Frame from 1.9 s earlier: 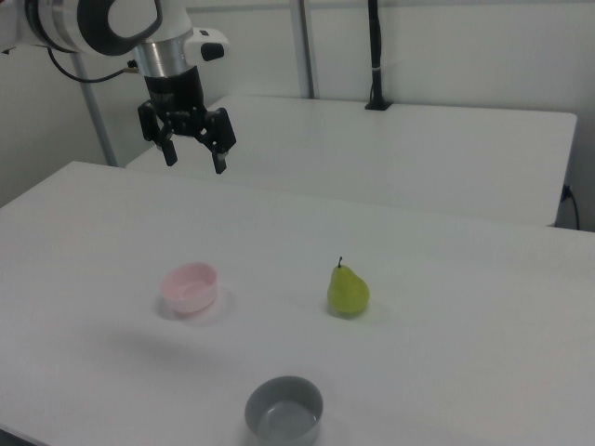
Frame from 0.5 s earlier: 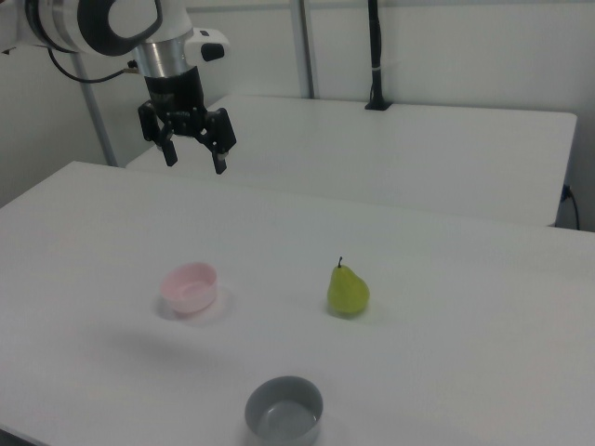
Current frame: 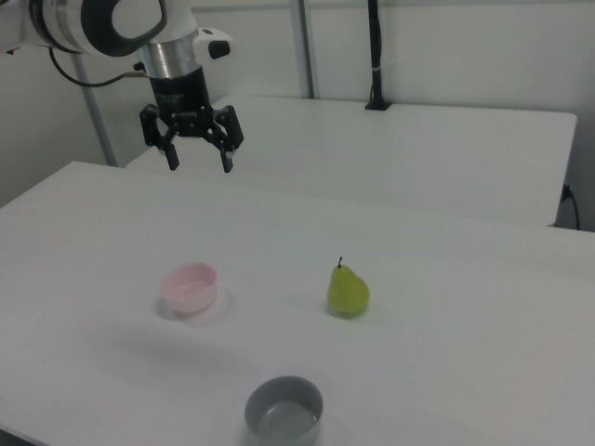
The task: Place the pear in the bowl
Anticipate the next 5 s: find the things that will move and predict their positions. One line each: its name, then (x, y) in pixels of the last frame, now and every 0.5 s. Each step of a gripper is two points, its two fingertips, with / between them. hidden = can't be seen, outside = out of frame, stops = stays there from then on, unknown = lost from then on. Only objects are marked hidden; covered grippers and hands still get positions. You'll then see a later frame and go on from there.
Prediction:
green pear: (348, 290) (348, 290) (348, 290) (348, 290) (348, 290) (348, 290) (349, 290) (350, 290) (346, 282) (326, 257) (288, 214)
gripper: (228, 170)/(179, 168) (258, 172)/(206, 176) (314, 190)/(265, 194) (329, 217)/(282, 217) (342, 246)/(297, 241) (360, 261)/(317, 256) (366, 273)/(325, 270) (371, 287)/(332, 286) (370, 289)/(338, 286) (352, 256)/(319, 254) (309, 215)/(274, 214)

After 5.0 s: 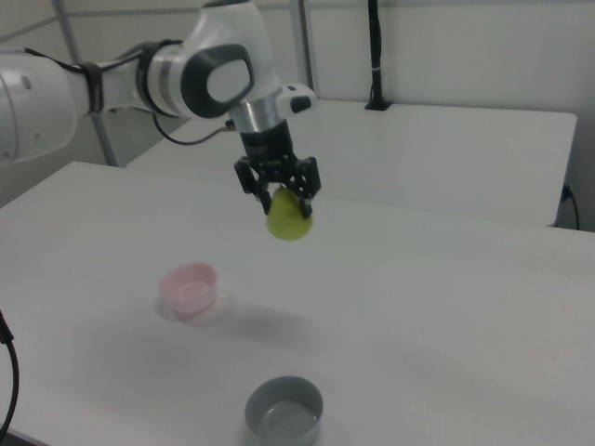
green pear: (288, 214) (252, 200) (216, 187) (190, 184) (184, 203) (178, 223) (172, 243) (175, 256) (180, 268) (185, 279) (185, 279)
gripper: (309, 216)/(275, 214) (265, 193)/(229, 190) (236, 181)/(200, 177) (205, 185)/(169, 182) (206, 206)/(171, 204) (204, 222)/(170, 220) (188, 242)/(155, 241) (195, 258)/(164, 257) (199, 269)/(168, 269) (205, 269)/(169, 269) (204, 256)/(165, 256)

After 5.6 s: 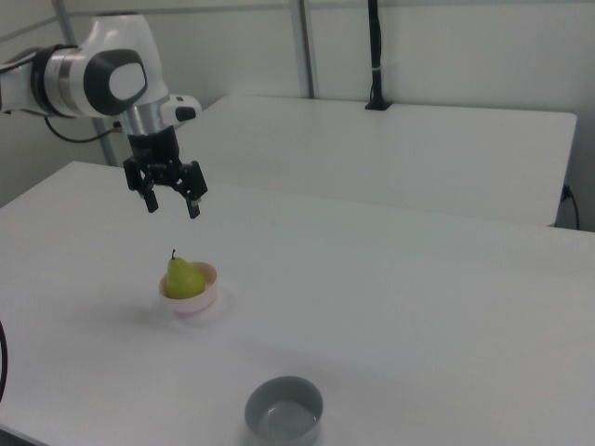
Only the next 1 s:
gripper: (195, 217)/(157, 212) (191, 192)/(152, 183) (199, 184)/(158, 172)

